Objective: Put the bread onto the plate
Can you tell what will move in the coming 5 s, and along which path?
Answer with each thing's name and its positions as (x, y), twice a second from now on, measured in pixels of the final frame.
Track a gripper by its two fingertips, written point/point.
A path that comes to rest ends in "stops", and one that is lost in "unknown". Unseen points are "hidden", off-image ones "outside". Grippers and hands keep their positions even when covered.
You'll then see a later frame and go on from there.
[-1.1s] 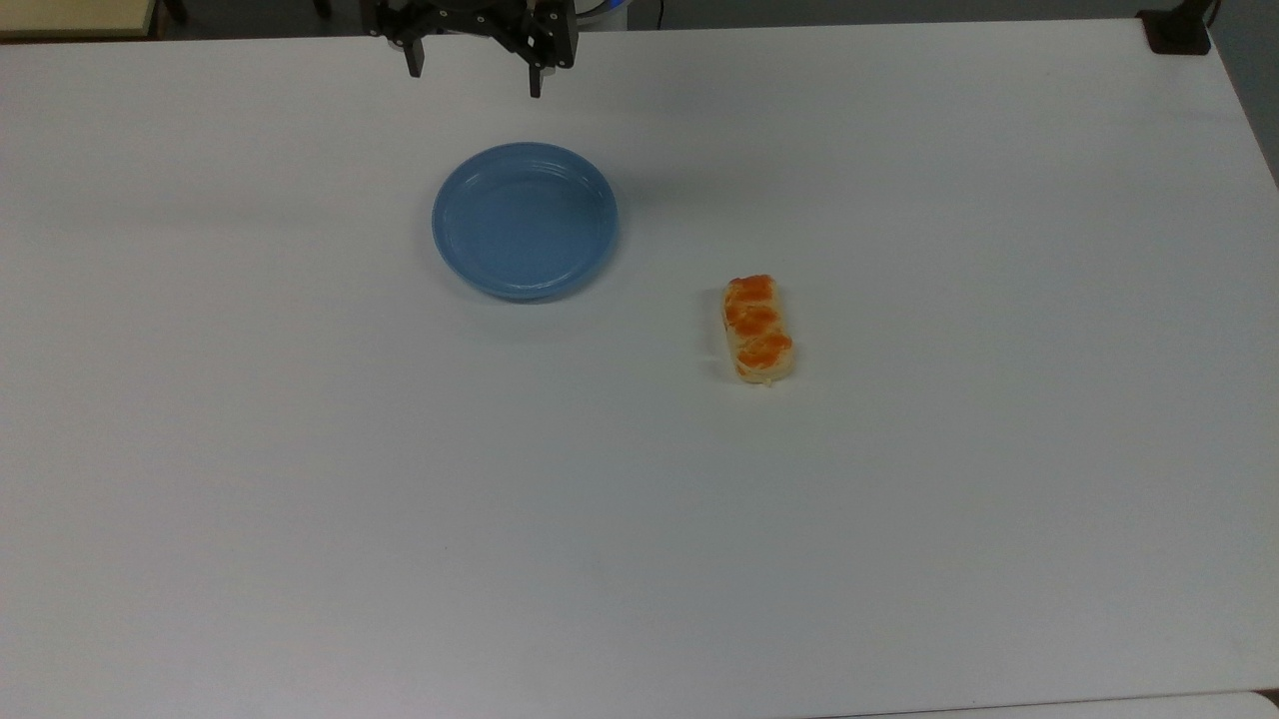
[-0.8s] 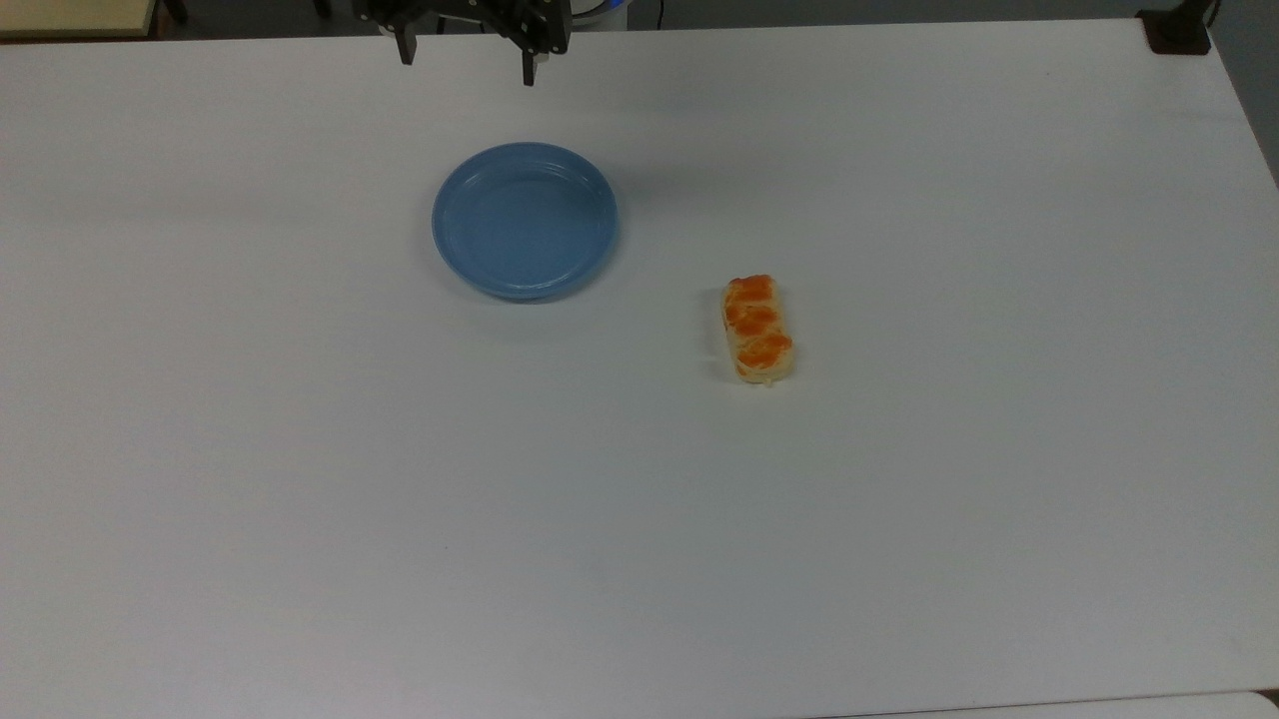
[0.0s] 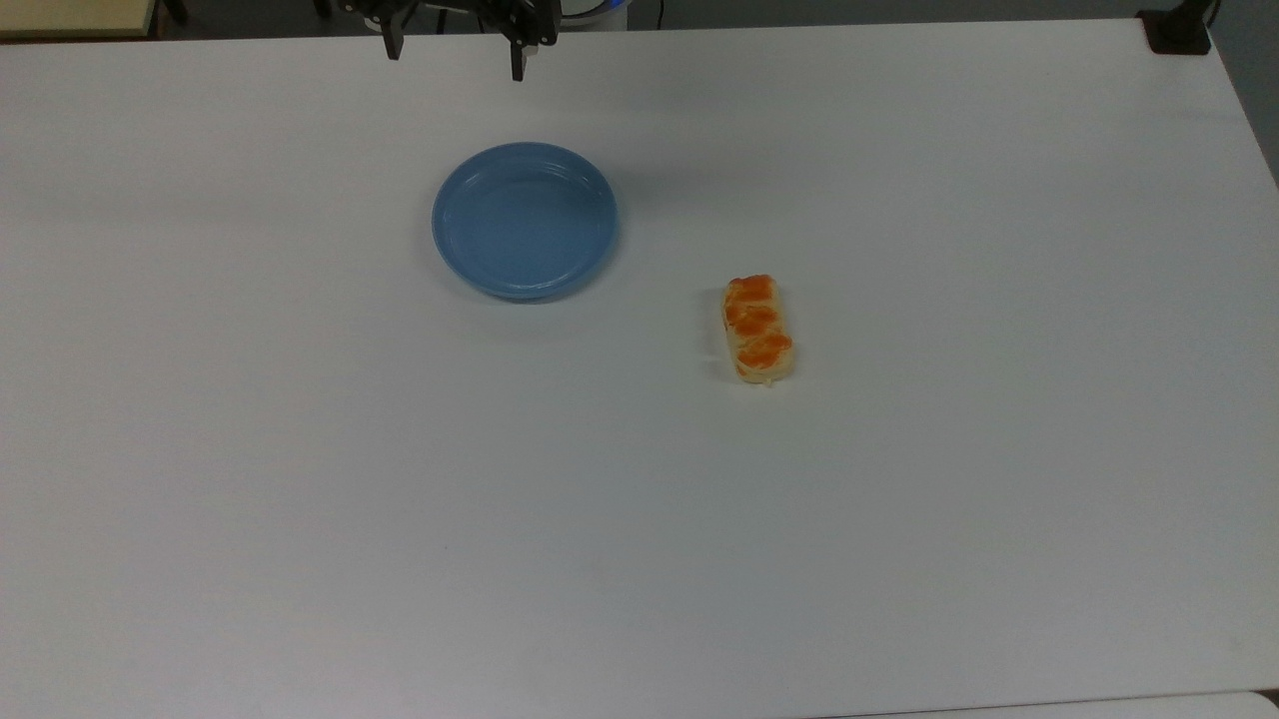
golden bread: (757, 330) (757, 330) (757, 330) (757, 330) (757, 330) (757, 330) (757, 330) (754, 309) (627, 222) (551, 206) (531, 208)
gripper: (404, 55)/(515, 74) (404, 55)/(515, 74) (407, 55)/(517, 74) (416, 62)/(527, 80) (513, 122)/(619, 128) (667, 282)/(758, 275) (724, 337)/(806, 331) (743, 335)/(774, 334) (620, 217)/(655, 215) (528, 210)/(564, 208) (490, 218)/(568, 216)

